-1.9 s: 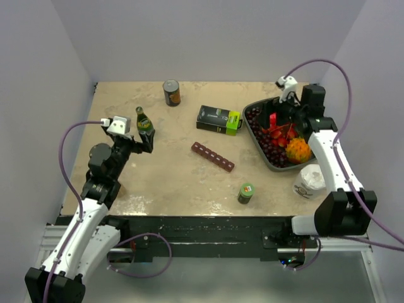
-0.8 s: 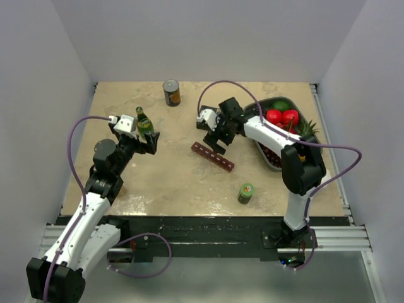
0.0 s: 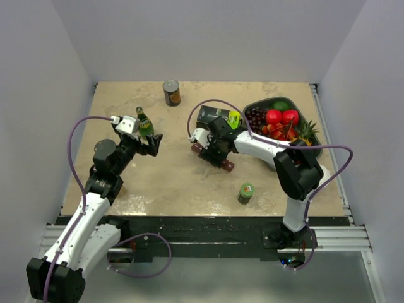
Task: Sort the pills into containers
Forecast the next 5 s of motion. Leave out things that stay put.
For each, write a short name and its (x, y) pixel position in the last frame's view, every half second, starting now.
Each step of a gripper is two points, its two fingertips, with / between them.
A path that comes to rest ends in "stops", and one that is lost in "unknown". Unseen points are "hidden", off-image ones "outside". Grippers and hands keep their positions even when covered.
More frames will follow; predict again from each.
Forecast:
dark red weekly pill organizer: (213, 157) (207, 162) (191, 177) (187, 181) (187, 181) (187, 181) (188, 180) (188, 179) (191, 179) stops
robot's left gripper: (140, 126)/(161, 134) (141, 125)/(162, 134) (141, 124)/(162, 134) (146, 121)/(167, 135) (170, 139)/(184, 157) (182, 159)/(187, 179) (184, 169)/(185, 187) (185, 172)/(185, 181) (187, 174)/(187, 184) stops
robot's right gripper: (213, 164)/(218, 152) (211, 166)/(214, 159) (194, 185)/(193, 176) (204, 185)/(200, 164) (221, 179)/(218, 157) (219, 185)/(213, 163) (218, 186)/(213, 165) (219, 187)/(213, 167) (217, 188)/(212, 167) (214, 186)/(209, 166) (210, 186)/(203, 165)

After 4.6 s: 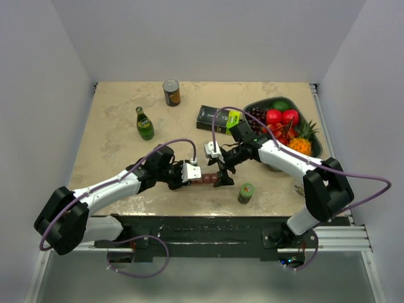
robot's right gripper: (213, 186)/(208, 166) (209, 188)/(202, 167) (211, 186)/(206, 165) (215, 186)/(211, 167) (214, 184)/(212, 169) (215, 186)/(212, 172) (214, 183)/(213, 174) (213, 177)/(212, 171) (213, 169)/(215, 160) (212, 161)/(214, 156) (217, 151)/(224, 138)

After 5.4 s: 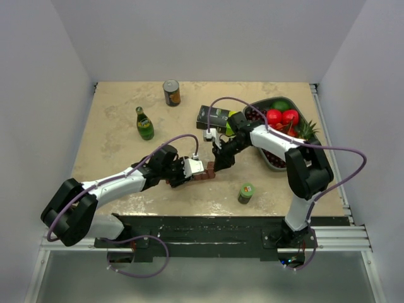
dark red weekly pill organizer: (191, 177) (191, 178) (191, 177) (188, 168) (187, 167) stops
dark pill bottle with green cap: (246, 193) (246, 193) (246, 193) (246, 193) (246, 193) (246, 193) (246, 193) (246, 193) (246, 193) (244, 192) (239, 188)
robot's left gripper: (186, 172)/(188, 181) (186, 172)/(188, 181) (187, 172)/(189, 181) (183, 163)/(186, 171) (180, 161)/(184, 170) (177, 155)/(185, 171) (170, 134)/(185, 153) (167, 135)/(184, 154) (170, 137)/(186, 157) (172, 138)/(187, 158) (180, 145)/(192, 165)
robot's right gripper: (214, 170)/(214, 168) (210, 166)/(210, 164) (210, 164)/(212, 160) (216, 158)/(220, 137) (219, 161)/(223, 141) (224, 158)/(228, 136) (227, 157)/(232, 136) (231, 168)/(233, 147) (244, 187)/(240, 164) (249, 200)/(242, 180) (246, 195)/(243, 183)

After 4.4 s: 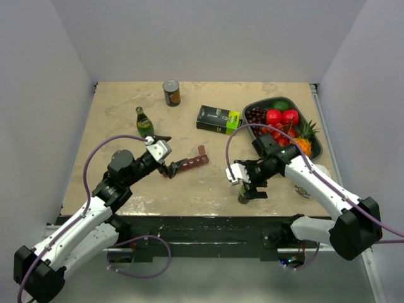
dark pill bottle with green cap: (246, 193) (240, 188) (226, 178) (213, 168) (212, 169) (213, 174) (214, 179) (208, 178) (203, 171) (203, 171) (209, 178)
robot's left gripper: (171, 138)/(187, 158) (176, 142)/(190, 161) (199, 161)/(205, 185) (206, 160)/(215, 179) (213, 163)/(217, 172) (217, 173)/(218, 186) (217, 176)/(218, 188) (207, 172)/(212, 183) (205, 164)/(212, 175) (204, 164)/(211, 175) (212, 175)/(214, 187)
robot's right gripper: (249, 199)/(241, 177) (247, 196)/(243, 184) (222, 169)/(222, 158) (215, 166)/(216, 157) (214, 167)/(215, 158) (226, 183)/(221, 171) (218, 180)/(214, 160) (215, 164)/(221, 151) (208, 165)/(217, 158) (208, 167)/(213, 163) (217, 181)/(214, 171)

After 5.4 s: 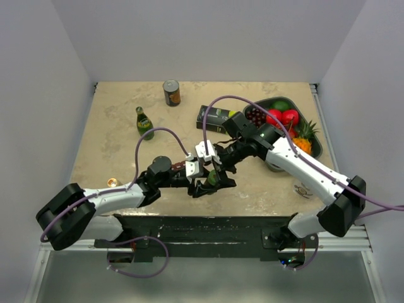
dark pill bottle with green cap: (210, 182) (208, 175) (207, 172) (207, 172) (209, 178) (210, 185) (208, 176) (207, 172) (207, 175) (208, 180) (206, 175)
robot's left gripper: (216, 177)/(217, 189) (211, 169)/(215, 181) (210, 167)/(214, 178) (209, 167)/(214, 178) (213, 176)/(214, 189) (214, 181)/(214, 194) (211, 169)/(215, 181) (210, 165)/(214, 176) (210, 170)/(213, 182) (211, 179)/(212, 192) (208, 169)/(212, 181)
robot's right gripper: (214, 189)/(205, 166) (209, 176)/(211, 156) (205, 170)/(210, 152) (205, 168)/(207, 160) (211, 182)/(207, 171) (217, 189)/(204, 169) (212, 177)/(211, 155) (206, 168)/(210, 151) (208, 175)/(205, 163) (215, 185)/(201, 165) (212, 171)/(211, 147)

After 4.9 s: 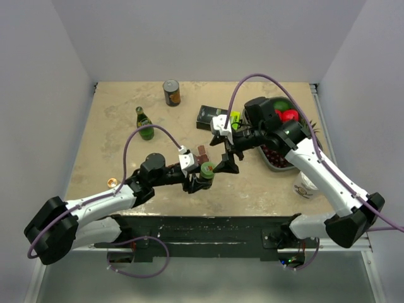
robot's left gripper: (208, 171)/(212, 183) (207, 165)/(212, 176) (206, 165)/(211, 175) (207, 168)/(211, 180) (208, 176)/(210, 188) (206, 169)/(210, 181) (206, 166)/(210, 177) (206, 169)/(210, 180) (208, 180)/(209, 192) (207, 171)/(210, 183) (206, 168)/(210, 180)
robot's right gripper: (213, 171)/(210, 146) (202, 168)/(207, 147) (199, 168)/(203, 153) (202, 174)/(199, 163) (210, 188)/(196, 167) (208, 168)/(208, 144) (202, 174)/(204, 154) (204, 175)/(202, 164) (215, 193)/(199, 172) (208, 180)/(202, 155) (203, 172)/(202, 158)

